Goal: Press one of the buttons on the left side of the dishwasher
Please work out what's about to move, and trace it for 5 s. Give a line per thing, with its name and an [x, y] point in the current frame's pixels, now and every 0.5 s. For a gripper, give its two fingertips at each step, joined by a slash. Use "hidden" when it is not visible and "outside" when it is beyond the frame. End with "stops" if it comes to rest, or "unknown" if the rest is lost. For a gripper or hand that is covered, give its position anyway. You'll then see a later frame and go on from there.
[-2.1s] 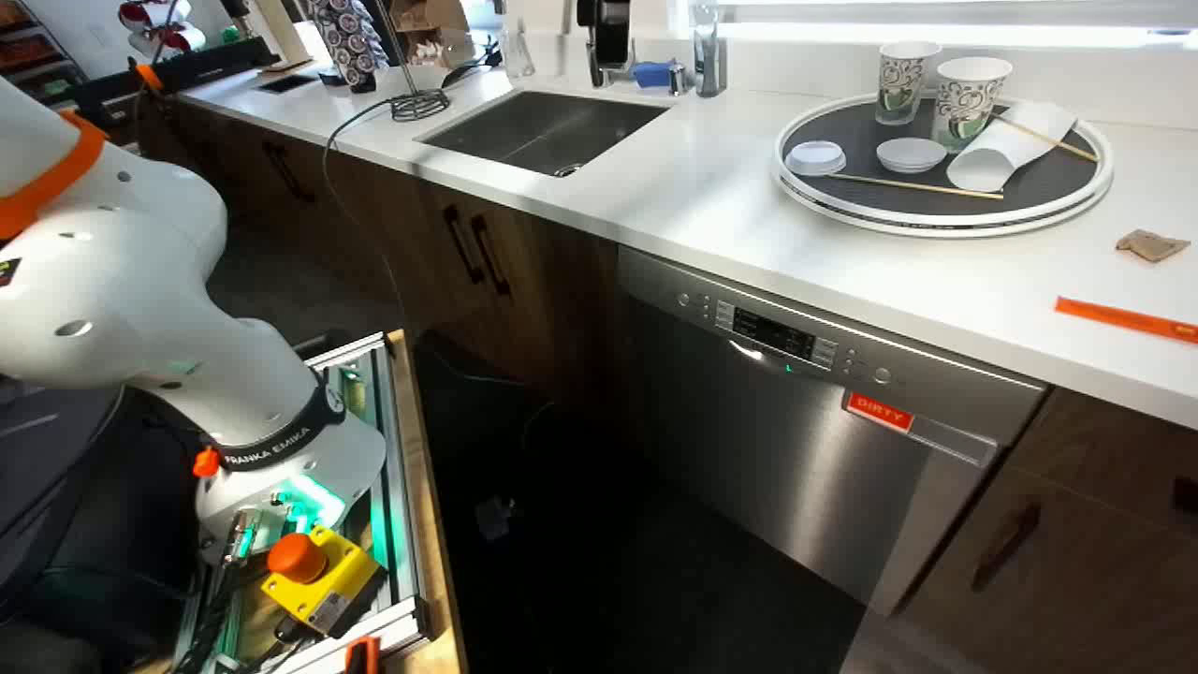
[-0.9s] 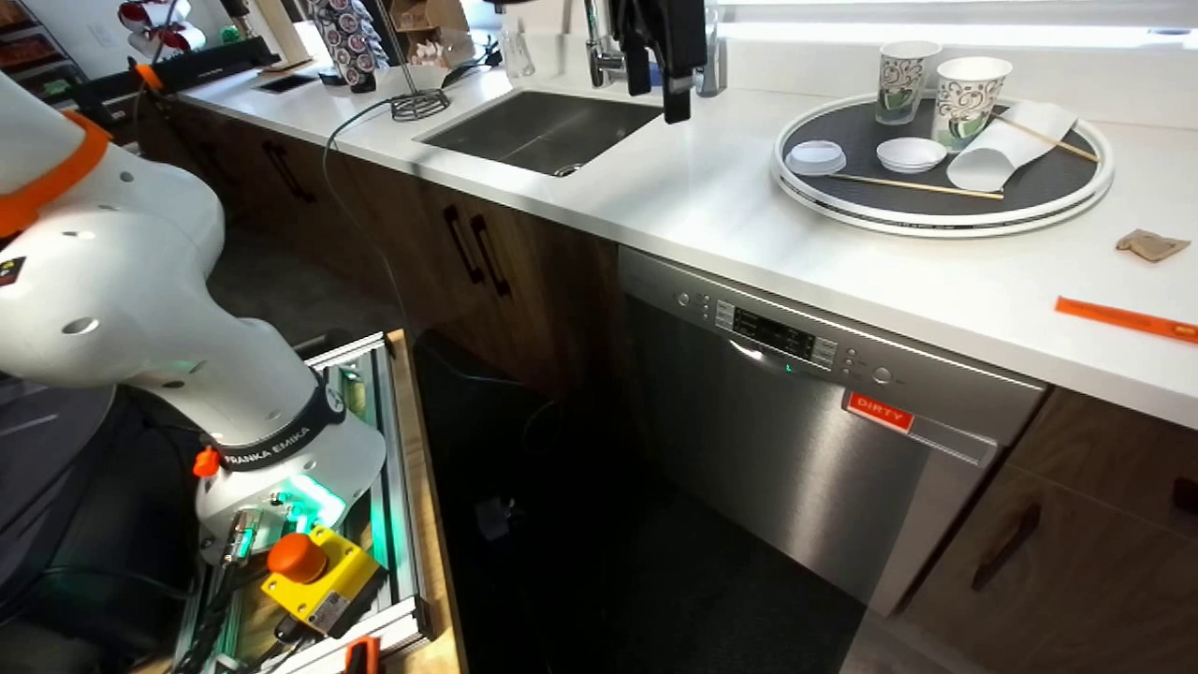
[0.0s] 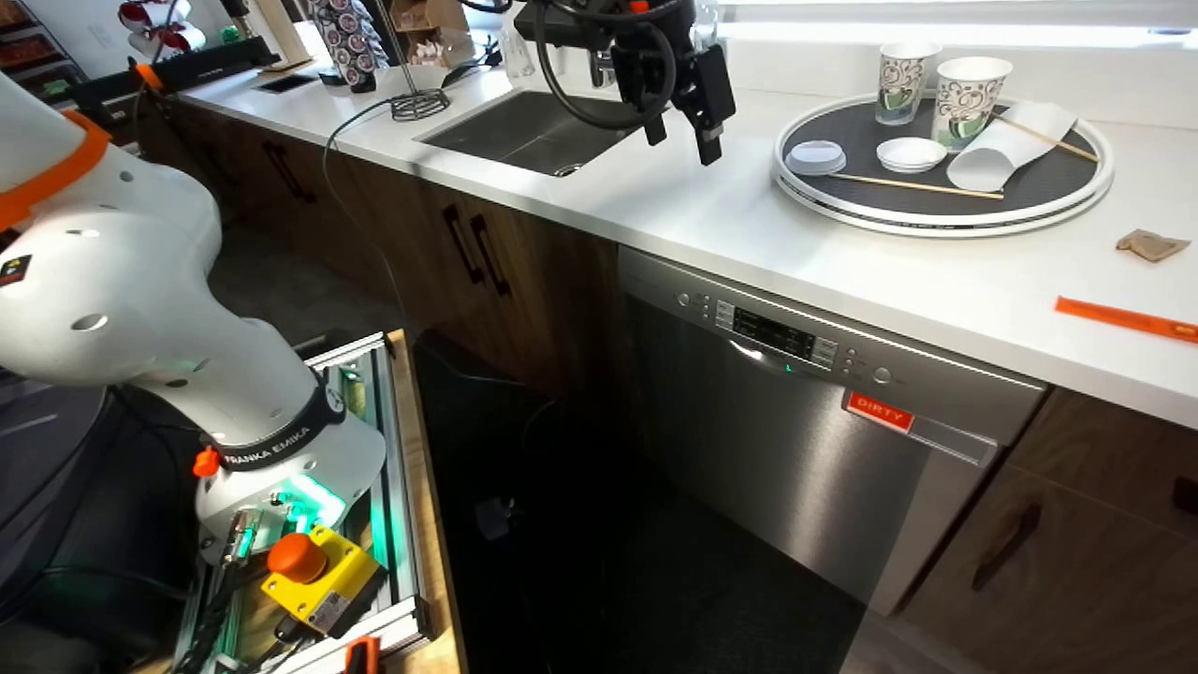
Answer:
gripper: [712, 160]/[661, 144] [706, 179]/[651, 166] [709, 215]/[650, 211] [696, 237]/[638, 229] [700, 242]/[643, 231] [703, 294]/[652, 270] [709, 317]/[661, 288] [721, 334]/[681, 309] [721, 318]/[708, 311] stops

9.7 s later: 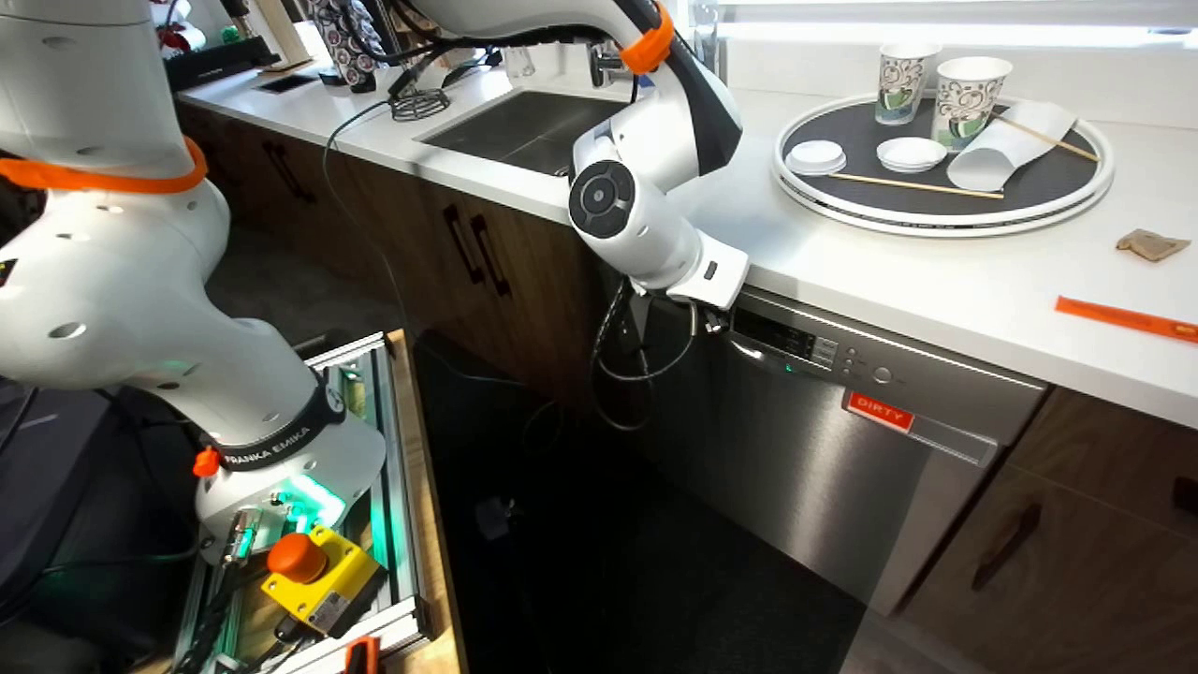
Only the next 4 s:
gripper: [723, 311]/[723, 311] [723, 312]/[723, 311] [724, 313]/[723, 313] [720, 321]/[720, 321] [713, 335]/[712, 335] [706, 336]/[698, 332] [713, 335]/[676, 321] [719, 318]/[667, 302] [713, 295]/[662, 279]

